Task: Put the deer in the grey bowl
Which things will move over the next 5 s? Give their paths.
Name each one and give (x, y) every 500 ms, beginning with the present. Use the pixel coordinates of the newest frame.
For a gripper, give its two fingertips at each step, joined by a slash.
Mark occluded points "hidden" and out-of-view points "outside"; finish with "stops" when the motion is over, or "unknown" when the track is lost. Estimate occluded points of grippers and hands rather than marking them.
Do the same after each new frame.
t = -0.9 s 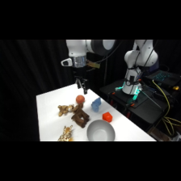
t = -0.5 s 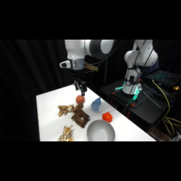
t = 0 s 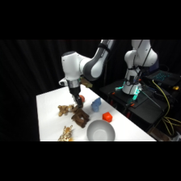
brown plush deer: (80, 116) (80, 116) (80, 116) (80, 115) (80, 115) (78, 103) (88, 107) (94, 117) (95, 129) (95, 131) (97, 130)
gripper: (75, 101)/(79, 108) (76, 108)/(79, 116) (78, 111)/(81, 119) (79, 115)/(79, 117) (79, 114)/(80, 116) (78, 101)/(78, 103) (85, 100)/(86, 101) (92, 114)/(94, 116) (92, 128)/(94, 131) (93, 130)/(94, 132) (91, 121)/(98, 131)

